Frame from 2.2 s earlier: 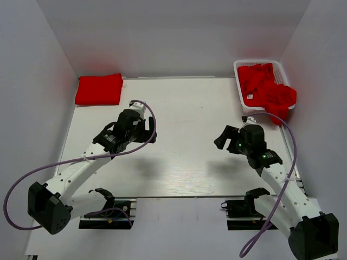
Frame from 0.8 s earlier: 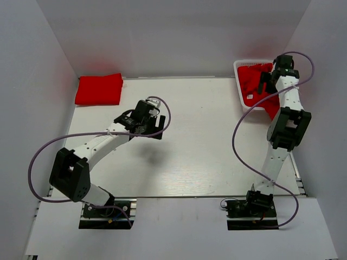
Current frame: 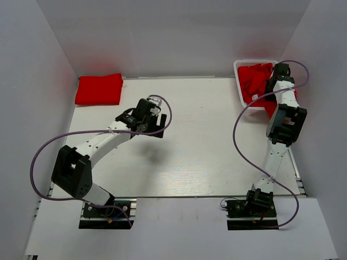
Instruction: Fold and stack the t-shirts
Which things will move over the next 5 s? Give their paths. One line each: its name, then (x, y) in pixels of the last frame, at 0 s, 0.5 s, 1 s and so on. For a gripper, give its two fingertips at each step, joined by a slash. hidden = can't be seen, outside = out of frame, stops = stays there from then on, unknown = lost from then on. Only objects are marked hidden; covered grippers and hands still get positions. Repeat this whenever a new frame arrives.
red t-shirt: (273, 95) (273, 80) (274, 64) (275, 52) (239, 67) (190, 106) (178, 131) stops
robot's left gripper: (146, 130)/(162, 134) (145, 125)/(162, 128) (144, 124)/(161, 127) (145, 124)/(162, 127) (143, 124)/(161, 127) (130, 129)/(149, 128) (128, 135)/(147, 134) (128, 138)/(146, 136) (129, 137)/(148, 136) (150, 142)/(166, 145) (157, 142)/(171, 145)
robot's right gripper: (269, 100)/(269, 100) (290, 56)/(290, 56) (297, 24)/(297, 24) outside (251, 10)/(251, 10) (185, 88)/(185, 88) (166, 130)/(176, 123) (175, 112)/(189, 106) (195, 124)/(212, 120) (203, 131)/(220, 130) (205, 136)/(220, 137)

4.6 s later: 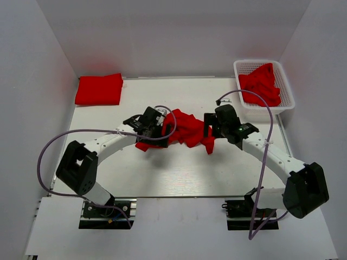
red t-shirt: (178, 131) (178, 131) (178, 131) (177, 131) (177, 128) (180, 111) (191, 113) (198, 117) (203, 93) (185, 112) (176, 125)
robot's left gripper: (151, 142)/(167, 146) (158, 142)/(170, 145) (163, 140)/(163, 140) (164, 131)/(164, 131) (160, 126)/(160, 126) (131, 89)/(131, 89) (120, 76)/(120, 76) (142, 63)/(142, 63) (153, 44)/(153, 44) (140, 124)/(143, 125) (130, 144)/(148, 143)
robot's right gripper: (204, 131)/(221, 131) (205, 137)/(220, 138) (204, 138)/(219, 138) (203, 142)/(216, 142) (218, 129)/(218, 129) (269, 81)/(269, 81) (323, 70)/(323, 70) (303, 58)/(303, 58) (272, 43)/(272, 43) (239, 123)/(239, 123) (225, 141)/(243, 143)

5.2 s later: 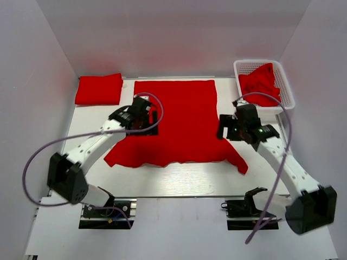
red t-shirt: (176, 125) (176, 125) (187, 131) (200, 144) (205, 149) (205, 149) (208, 145) (199, 130) (186, 120) stops
robot's left gripper: (137, 133)/(155, 133) (136, 143)/(153, 141) (143, 137)/(158, 135) (174, 120)/(186, 121) (156, 111)/(171, 113) (163, 151)/(178, 155) (171, 140)/(171, 140) (147, 101)/(151, 101) (138, 106)/(154, 108) (144, 152)/(159, 153) (146, 163)/(159, 164)
robot's right gripper: (216, 134)/(233, 135) (197, 123)/(211, 122) (203, 143)/(217, 145) (193, 188)/(204, 184) (190, 153)/(205, 149) (211, 148)/(227, 151) (219, 146)/(236, 150) (217, 140)/(234, 143) (213, 135)/(230, 137) (217, 142)/(234, 144) (218, 144)/(235, 146)

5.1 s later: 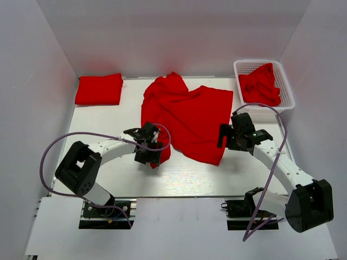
red t-shirt: (184, 119) (184, 119) (184, 119) (184, 119) (184, 112) (195, 101) (192, 111) (188, 124) (182, 112) (172, 99) (172, 125)
robot's left gripper: (146, 163)/(159, 165) (155, 163)/(155, 163) (153, 163)/(153, 163) (152, 163)/(152, 163) (147, 131)/(147, 131) (110, 65)/(110, 65) (41, 26)/(41, 26) (120, 23)/(120, 23) outside (127, 120)/(127, 120) (133, 166)/(133, 166)
robot's right gripper: (218, 145)/(235, 147) (218, 154)/(234, 156) (210, 160)/(226, 161) (211, 157)/(218, 158) (220, 129)/(220, 129) (257, 73)/(257, 73) (305, 45)/(305, 45) (240, 46)/(240, 46) (248, 15)/(248, 15) (223, 115)/(223, 115) (226, 157)/(226, 157)

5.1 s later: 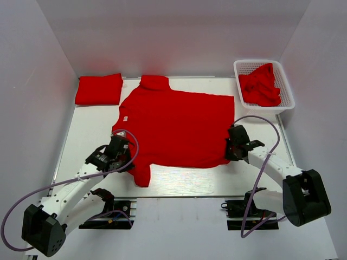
red t-shirt: (172, 128) (172, 127) (173, 125) (173, 120) (173, 116) stops
robot's left gripper: (134, 167)/(134, 167) (135, 158)/(135, 158) (134, 134)/(134, 134) (132, 123)/(132, 123) (130, 107)/(130, 107) (131, 100)/(131, 100) (134, 95)/(138, 95) (126, 91)/(142, 88) (130, 120)/(145, 116) (131, 132)/(146, 127) (130, 135)/(144, 130)
robot's right gripper: (227, 157)/(227, 157) (227, 157)/(227, 157) (225, 149)/(225, 149) (229, 139)/(229, 139) (231, 132)/(231, 132) (232, 129)/(232, 129) (230, 124)/(232, 124) (222, 117)/(237, 122) (213, 125)/(227, 129) (209, 126)/(222, 130) (210, 112)/(223, 117)

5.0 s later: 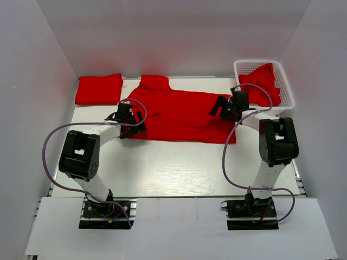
red t-shirt: (173, 114) (173, 114) (173, 114) (173, 128) (172, 135) stops
robot's left gripper: (130, 135)/(145, 130) (128, 134)/(143, 129) (128, 128)/(143, 122) (121, 151)/(136, 144) (123, 150)/(138, 142) (134, 142)/(147, 136) (138, 140)/(146, 137) (145, 134)/(145, 134) (150, 122)/(150, 122) (143, 119)/(157, 117) (137, 133)/(152, 130)
robot's right gripper: (210, 113)/(223, 118) (217, 106)/(231, 110) (212, 129)/(226, 133) (215, 143)/(229, 148) (218, 150)/(233, 154) (219, 146)/(235, 149) (220, 146)/(236, 149) (220, 146)/(236, 149) (220, 146)/(236, 149) (221, 144)/(237, 148) (221, 143)/(237, 146)

